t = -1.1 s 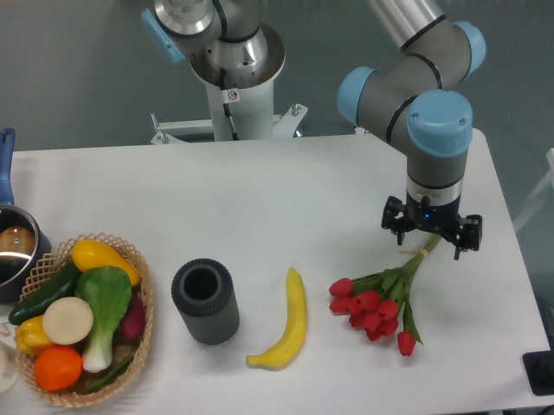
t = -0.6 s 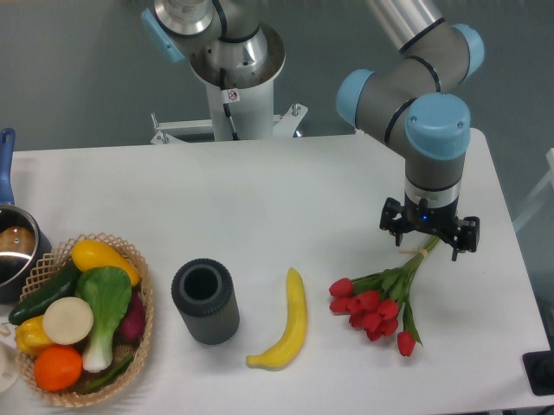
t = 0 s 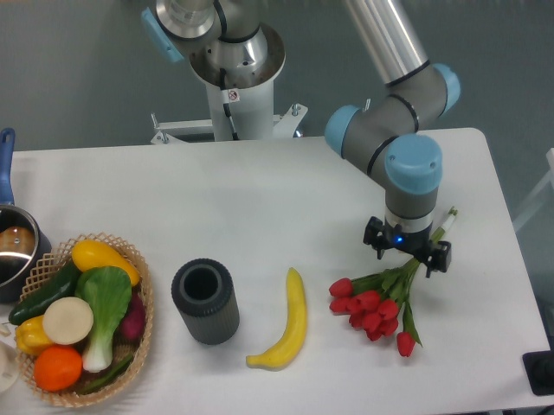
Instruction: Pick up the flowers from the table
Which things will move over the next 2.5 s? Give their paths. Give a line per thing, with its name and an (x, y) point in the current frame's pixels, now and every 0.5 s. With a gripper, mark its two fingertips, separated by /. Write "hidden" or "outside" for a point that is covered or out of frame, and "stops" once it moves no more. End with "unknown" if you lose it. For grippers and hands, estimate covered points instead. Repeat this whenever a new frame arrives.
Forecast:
bouquet of red tulips: (389, 291) (388, 291) (396, 294) (417, 290) (436, 274) (440, 271)
gripper: (429, 272)/(385, 255) (410, 281)/(368, 262) (391, 277)/(391, 277) (426, 264)/(426, 264) (440, 245)/(440, 245) (443, 242)/(443, 242)

